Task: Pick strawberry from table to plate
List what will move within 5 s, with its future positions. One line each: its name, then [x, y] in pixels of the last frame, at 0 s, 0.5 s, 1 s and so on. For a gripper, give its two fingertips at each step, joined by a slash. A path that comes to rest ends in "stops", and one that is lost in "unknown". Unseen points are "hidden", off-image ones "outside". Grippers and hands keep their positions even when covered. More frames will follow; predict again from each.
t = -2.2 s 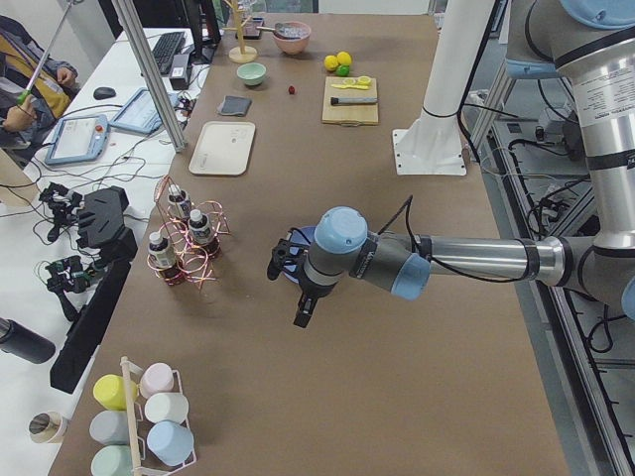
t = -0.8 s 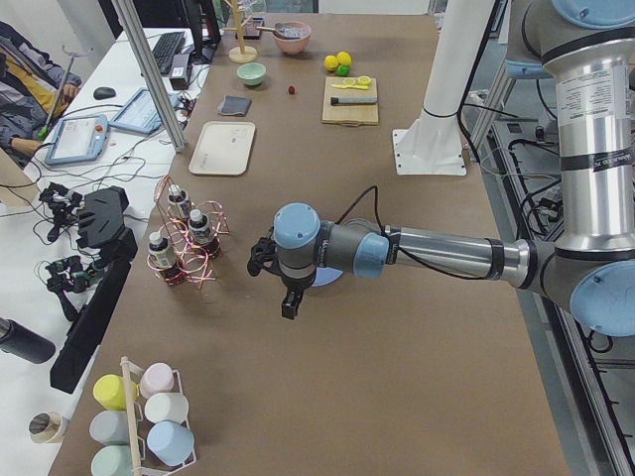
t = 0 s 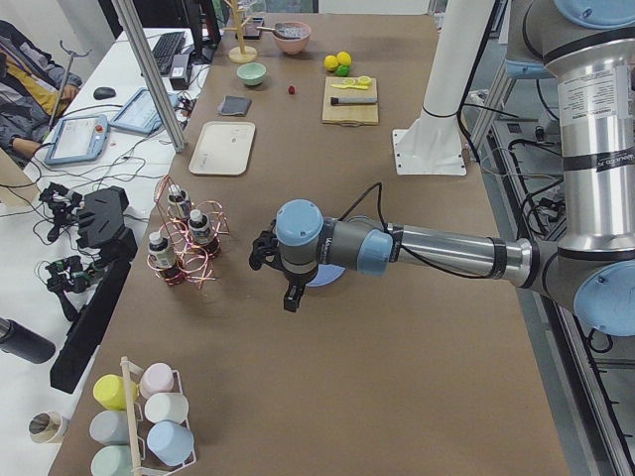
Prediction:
blue plate: [314, 256] [314, 256] [314, 256] [314, 256] [314, 256] [314, 256] [314, 256] [314, 256] [316, 252] [318, 247] [316, 236]
robot's left gripper: [294, 305]/[307, 273] [295, 301]/[308, 270] [296, 302]/[308, 271] [296, 303]/[308, 272] [299, 304]/[311, 273] [299, 303]/[311, 272] [301, 304]/[312, 272] [300, 297]/[309, 269] [296, 292]/[304, 266] [298, 285]/[304, 265] [304, 269]/[304, 268]

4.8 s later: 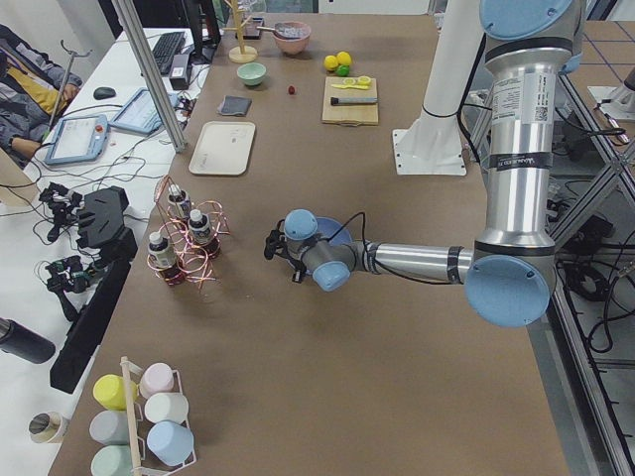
blue plate: [319, 245] [312, 226] [308, 186] [307, 150] [314, 146] [321, 141] stops
robot's left gripper: [302, 277]/[304, 269] [301, 256]/[301, 255] [295, 208]/[295, 207] [306, 172]/[306, 171] [320, 159]/[319, 158] [326, 158]/[326, 157] [330, 158]/[330, 157] [330, 161]/[329, 153] [321, 167]/[319, 148] [298, 193]/[300, 172] [289, 211]/[294, 189]
robot's right gripper: [333, 2]/outside [333, 2]/outside [324, 6]/outside [311, 31]/[309, 25] [302, 67]/[301, 59] [297, 86]/[295, 76] [295, 94]/[293, 85] [293, 93]/[292, 90] [289, 89]/[289, 86] [311, 106]/[311, 103] [331, 133]/[331, 129]

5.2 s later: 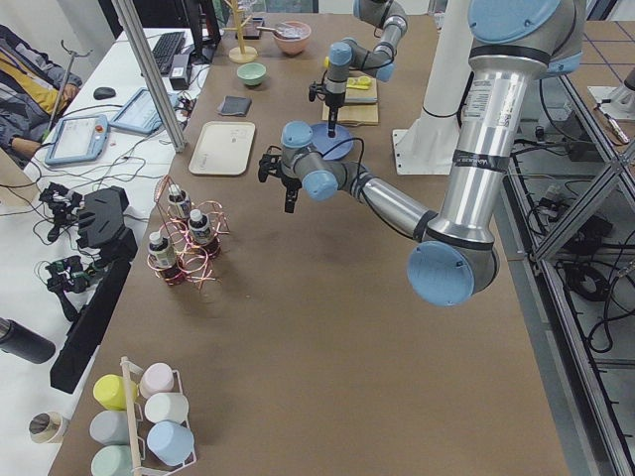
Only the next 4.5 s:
robot's left gripper: [290, 212]/[295, 190] [291, 214]/[296, 192] [291, 216]/[296, 194] [289, 215]/[293, 192] [277, 234]/[283, 208] [282, 273]/[292, 246] [286, 285]/[297, 257] [287, 293]/[297, 263] [285, 292]/[295, 262] [282, 291]/[293, 261]
robot's right gripper: [332, 137]/[332, 133] [332, 142]/[332, 138] [330, 143]/[331, 135] [309, 107]/[312, 98] [298, 41]/[295, 33] [307, 11]/[302, 4] stops

